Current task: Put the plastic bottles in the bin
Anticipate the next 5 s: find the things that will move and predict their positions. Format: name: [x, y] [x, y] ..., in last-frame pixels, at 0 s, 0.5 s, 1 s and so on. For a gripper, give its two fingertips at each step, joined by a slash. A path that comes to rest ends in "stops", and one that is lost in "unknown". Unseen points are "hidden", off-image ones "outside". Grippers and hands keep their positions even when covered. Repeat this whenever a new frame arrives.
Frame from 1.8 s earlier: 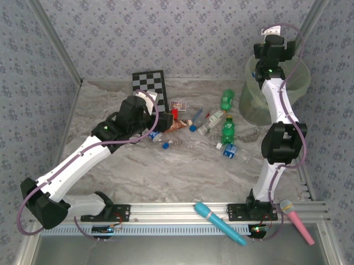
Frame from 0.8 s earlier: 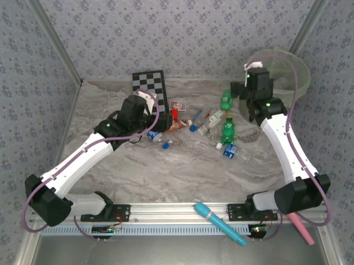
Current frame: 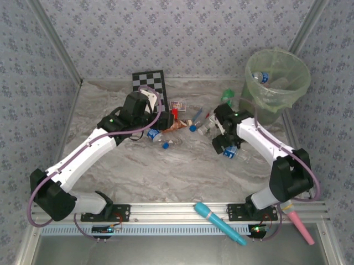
blue-label water bottle with white cap: [235, 152] [233, 154] [226, 156] [223, 155] [224, 153] [225, 153] [224, 151] [231, 138] [250, 111] [269, 85] hidden
robot's left gripper: [150, 113]/[170, 117] [150, 113]/[170, 117] [149, 112]/[169, 116] [148, 112]/[168, 116] [146, 112]/[166, 116] [145, 113]/[165, 117] [149, 117]/[168, 122] [148, 116]/[167, 121] [152, 105]/[171, 110] [157, 98]/[176, 103] [157, 98]/[176, 103]
robot's right gripper: [221, 149]/[240, 140] [222, 161]/[239, 151] [211, 161]/[227, 151] [204, 148]/[219, 141] [204, 146]/[213, 139] [207, 148]/[215, 140] [210, 147]/[215, 142] [206, 126]/[211, 122] [225, 92]/[232, 91] [268, 61]/[276, 63] [312, 39]/[320, 43]

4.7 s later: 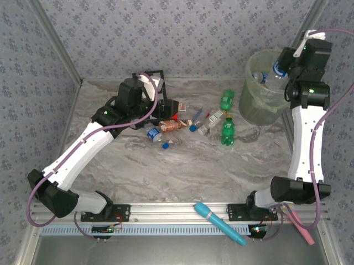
blue-label water bottle with white cap: [277, 74] hidden hidden hidden [269, 68] stops
robot's left gripper: [157, 98]/[176, 103] [157, 100]/[176, 105] [154, 99]/[173, 104] [151, 98]/[171, 102] [150, 98]/[170, 102] [137, 110]/[157, 109] [123, 125]/[142, 118] [117, 128]/[136, 120] [117, 128]/[136, 121] [115, 129]/[134, 121] [114, 129]/[133, 121]
robot's right gripper: [289, 51]/[296, 53] [309, 35]/[317, 39] [289, 29]/[295, 32] [277, 29]/[300, 37] [270, 29]/[294, 36] [235, 51]/[258, 53] [196, 84]/[217, 78] [181, 117]/[194, 106] [182, 129]/[189, 116] [171, 134]/[174, 120] [170, 131]/[172, 122]

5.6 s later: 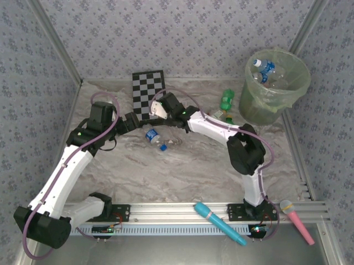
robot's left gripper: [114, 128]/[133, 120] [121, 122]/[140, 115] [141, 104]/[160, 103] [145, 100]/[164, 100] [145, 100]/[164, 100] [145, 99]/[164, 100] [144, 101]/[163, 101] [137, 106]/[157, 104] [134, 120]/[152, 114] [151, 117]/[168, 115] [153, 115]/[170, 114]
robot's right gripper: [167, 117]/[171, 108] [186, 92]/[193, 84] [238, 59]/[250, 55] [294, 53]/[307, 56] [299, 51]/[311, 55] [295, 48]/[318, 56] [289, 46]/[313, 53] [268, 51]/[293, 55] [229, 90]/[251, 90] [224, 119]/[242, 122] [223, 131]/[238, 134]

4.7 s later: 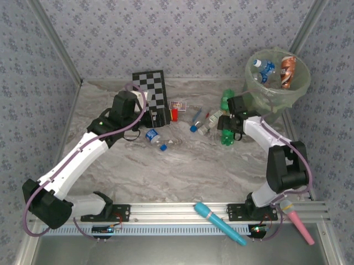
green bottle with yellow cap: [228, 131] [229, 131] [232, 118] [236, 105] [269, 62] [279, 57] hidden hidden [281, 81] stops
robot's left gripper: [153, 116]/[170, 114] [153, 114]/[170, 113] [153, 113]/[171, 111] [155, 108]/[173, 108] [158, 104]/[175, 104] [158, 102]/[175, 103] [157, 102]/[174, 103] [156, 102]/[173, 103] [147, 109]/[164, 107] [135, 115]/[154, 110] [136, 115]/[154, 111]
robot's right gripper: [223, 125]/[238, 128] [223, 134]/[237, 136] [223, 133]/[233, 134] [231, 108]/[243, 109] [261, 73]/[275, 73] [273, 66]/[287, 65] [269, 69]/[294, 66] [265, 68]/[290, 65] [238, 74]/[261, 69] [216, 93]/[237, 92] [211, 110]/[227, 114]

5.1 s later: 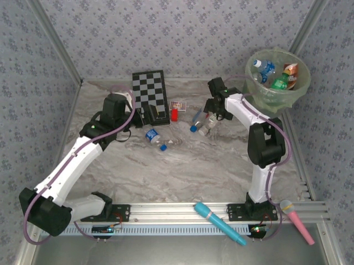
clear square bottle with white label: [211, 123] [212, 123] [213, 125] [214, 119] [225, 101] [258, 82] [273, 65] [271, 69] [271, 74] stops
robot's left gripper: [136, 115]/[154, 111] [135, 116]/[153, 111] [135, 116]/[153, 111] [136, 116]/[154, 111] [141, 112]/[158, 107] [146, 109]/[164, 105] [146, 109]/[164, 105] [146, 109]/[163, 105] [145, 108]/[163, 105] [142, 113]/[160, 109] [131, 126]/[150, 118]
robot's right gripper: [211, 111]/[226, 116] [212, 116]/[225, 122] [212, 119]/[222, 123] [210, 109]/[222, 111] [219, 87]/[232, 88] [248, 56]/[263, 53] [265, 53]/[278, 46] [263, 65]/[277, 55] [259, 65]/[282, 55] [244, 68]/[269, 60] [209, 90]/[231, 81]

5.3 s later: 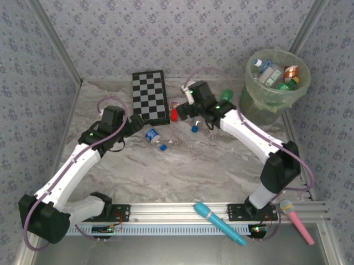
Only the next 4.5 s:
blue-label water bottle with blue cap: [154, 137] [154, 137] [157, 134] [157, 135] [160, 132] [175, 113] [216, 90] hidden hidden hidden
robot's left gripper: [120, 132]/[138, 121] [108, 142]/[126, 130] [106, 144]/[123, 132] [106, 144]/[123, 132] [107, 141]/[125, 130] [116, 129]/[134, 120] [137, 109]/[155, 105] [146, 101]/[163, 98] [149, 97]/[166, 94] [149, 98]/[166, 94]
robot's right gripper: [182, 108]/[200, 99] [156, 126]/[169, 117] [149, 135]/[159, 127] [150, 140]/[159, 132] [152, 136]/[160, 129] [168, 111]/[176, 104] [210, 85]/[220, 78] [248, 72]/[260, 66] [264, 66]/[276, 59] [264, 70]/[278, 60]

